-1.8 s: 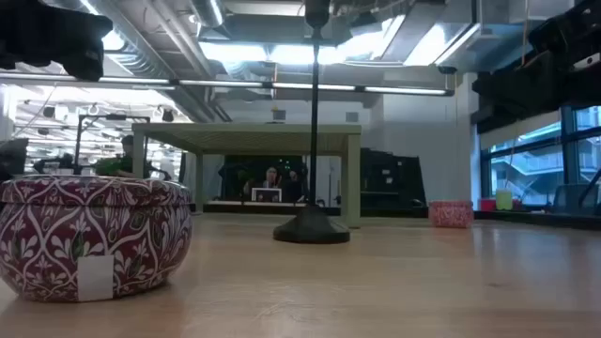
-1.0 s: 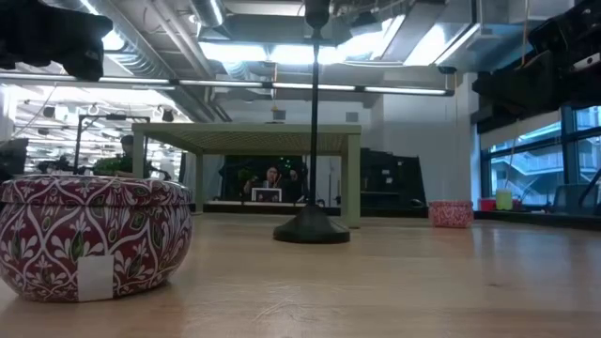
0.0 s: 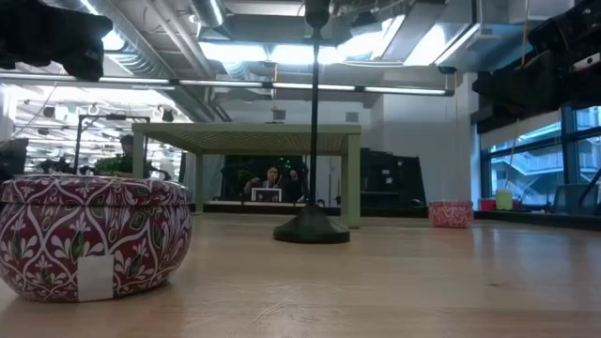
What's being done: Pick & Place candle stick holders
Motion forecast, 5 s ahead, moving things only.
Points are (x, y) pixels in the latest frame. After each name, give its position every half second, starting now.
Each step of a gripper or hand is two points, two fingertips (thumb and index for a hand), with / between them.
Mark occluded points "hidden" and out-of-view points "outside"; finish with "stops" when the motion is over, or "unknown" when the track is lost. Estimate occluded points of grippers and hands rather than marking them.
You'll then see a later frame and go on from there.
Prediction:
left robot hand: (110, 24)/(92, 75) (110, 24)/(92, 75) (110, 24)/(92, 75) (110, 24)/(92, 75) (110, 24)/(92, 75) (110, 24)/(92, 75) (110, 24)/(92, 75) (110, 24)/(92, 75) (110, 24)/(92, 75) (102, 8)/(89, 58) (90, 1)/(80, 36)
right robot hand: (494, 111)/(473, 86) (494, 111)/(473, 86) (494, 111)/(473, 86) (494, 111)/(473, 86) (494, 111)/(473, 86) (494, 111)/(473, 86) (494, 111)/(473, 86) (494, 111)/(473, 86) (496, 102)/(472, 72) (497, 96)/(472, 64) (499, 83)/(474, 45)
robot's left gripper: (108, 24)/(107, 23) (108, 24)/(107, 23) (108, 24)/(107, 23) (108, 24)/(107, 23) (108, 24)/(107, 23) (108, 23)/(107, 23) (108, 24)/(107, 23) (108, 24)/(107, 23) (108, 23)/(107, 23) outside outside
robot's right gripper: (473, 86)/(473, 86) (473, 86)/(473, 86) (473, 86)/(473, 86) (473, 86)/(473, 86) (473, 86)/(473, 86) (473, 86)/(473, 86) (473, 86)/(473, 86) (473, 86)/(473, 86) (472, 69)/(471, 69) (472, 60)/(471, 60) (477, 34)/(475, 35)

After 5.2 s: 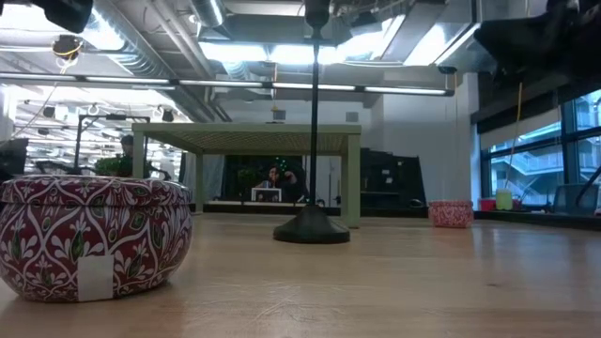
black candlestick holder: hidden hidden hidden hidden hidden hidden hidden hidden (33, 128) (129, 38) (194, 27)
left robot hand: (85, 0)/(75, 26) (19, 11)/(62, 35) (21, 16)/(65, 40) (10, 15)/(64, 34) (6, 16)/(65, 33) (19, 21)/(68, 44) (18, 24)/(68, 46) (19, 17)/(71, 37) (23, 0)/(79, 16) outside outside

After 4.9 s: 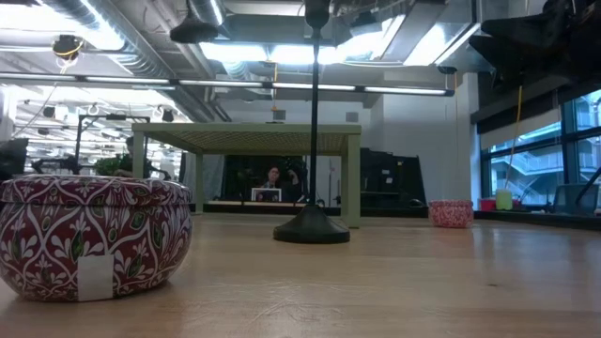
black candlestick holder: (193, 23) (201, 41) (210, 58) (217, 78) (225, 78) (228, 81) (228, 84) (227, 84) (224, 84) (219, 84) (215, 84)
left robot hand: outside outside (224, 3)/(203, 3) (233, 24)/(213, 22) (240, 23)/(223, 25) (241, 31)/(222, 31) (238, 37)/(219, 36) (235, 40)/(215, 39) (232, 42)/(212, 39) (228, 43)/(209, 39) (225, 44)/(206, 39)
robot's left gripper: outside outside (219, 4)/outside (232, 35)/(237, 31) (239, 29)/(243, 24) (240, 41)/(244, 37) (231, 51)/(236, 49) (230, 51)/(235, 49) (220, 40)/(225, 38) (216, 42)/(222, 40) (218, 49)/(223, 47)

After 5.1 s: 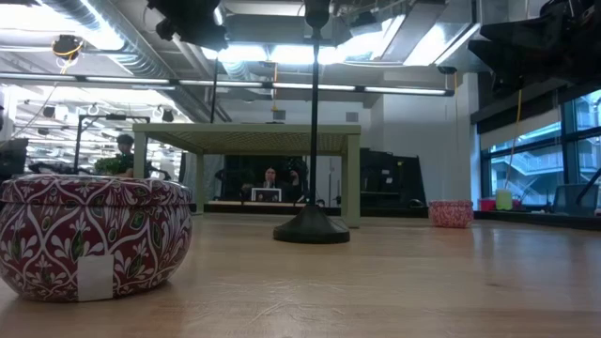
left robot hand: (224, 44)/(206, 39) (225, 45)/(206, 40) (225, 41)/(204, 37) outside outside (172, 15)/(185, 0) (193, 30)/(228, 9) (215, 46)/(272, 17) (228, 58)/(301, 24) (237, 69)/(319, 30) (239, 68)/(322, 27)
right robot hand: (500, 84)/(468, 44) (500, 84)/(468, 44) (500, 84)/(468, 44) (500, 84)/(468, 44) (500, 84)/(468, 44) (500, 84)/(468, 44) (496, 82)/(465, 38) (493, 80)/(461, 32) (477, 76)/(444, 27) (453, 69)/(418, 23) (453, 69)/(418, 23)
robot's left gripper: (219, 51)/(224, 49) (218, 51)/(225, 49) (212, 40)/(222, 36) outside outside outside outside (287, 15)/outside (298, 34)/(298, 15) (312, 35)/(315, 12) (315, 26)/(318, 2)
robot's right gripper: (480, 30)/(469, 44) (480, 30)/(469, 44) (480, 30)/(469, 44) (480, 30)/(469, 44) (480, 30)/(469, 44) (480, 30)/(469, 44) (480, 30)/(468, 45) (481, 19)/(468, 36) outside/(435, 8) (427, 5)/(417, 22) (427, 5)/(417, 22)

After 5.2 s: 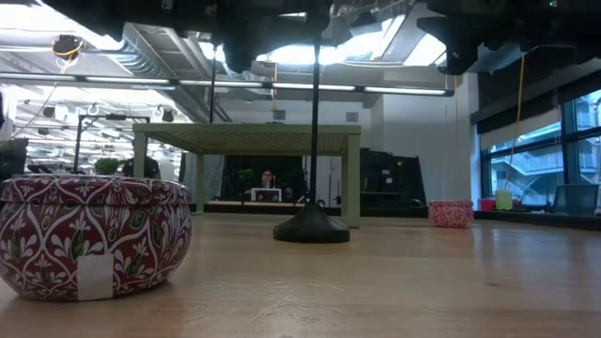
black candlestick holder: (314, 124) (314, 124) (314, 124) (314, 123) (317, 109) (317, 77) (295, 41) (275, 47) (258, 55) (254, 68) (255, 78)
left robot hand: (240, 68)/(323, 26) (244, 68)/(320, 24) (244, 69)/(319, 23) (245, 68)/(320, 22) (247, 54)/(320, 12) (248, 36)/(317, 0) outside outside outside (260, 10)/(239, 8) (264, 18)/(244, 19)
robot's left gripper: (315, 31)/(319, 7) (318, 28)/(320, 3) (318, 31)/(320, 4) (319, 26)/(320, 7) (321, 11)/outside outside outside outside outside (258, 16)/(264, 12) (256, 17)/(262, 15)

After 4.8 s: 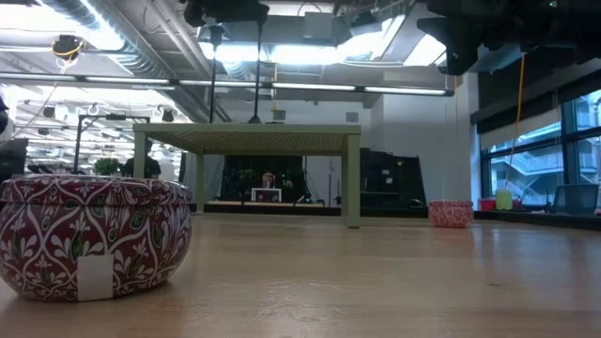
left robot hand: (265, 14)/(245, 16) (262, 24)/(242, 23) (263, 26)/(243, 25) (264, 26)/(243, 25) (262, 27)/(242, 25) (262, 26)/(242, 24) (263, 19)/(237, 19) (262, 10)/(234, 14) outside outside outside
right robot hand: (453, 69)/(418, 23) (453, 69)/(418, 23) (453, 69)/(418, 23) (453, 69)/(418, 23) (453, 69)/(418, 23) (453, 69)/(418, 23) (453, 69)/(418, 23) (453, 69)/(418, 23) (452, 57)/(419, 18) (449, 25)/(422, 3) outside
robot's left gripper: (256, 16)/(263, 13) (254, 24)/(261, 21) (254, 26)/(261, 23) (255, 27)/(262, 25) (254, 28)/(262, 25) (252, 29)/(262, 26) (252, 19)/(263, 16) (251, 1)/outside outside outside outside
robot's right gripper: (427, 6)/(417, 23) (427, 6)/(417, 23) (427, 6)/(417, 23) (427, 6)/(417, 23) (427, 6)/(417, 23) (427, 6)/(417, 23) (427, 6)/(417, 23) (427, 6)/(417, 23) (427, 6)/(417, 23) outside outside

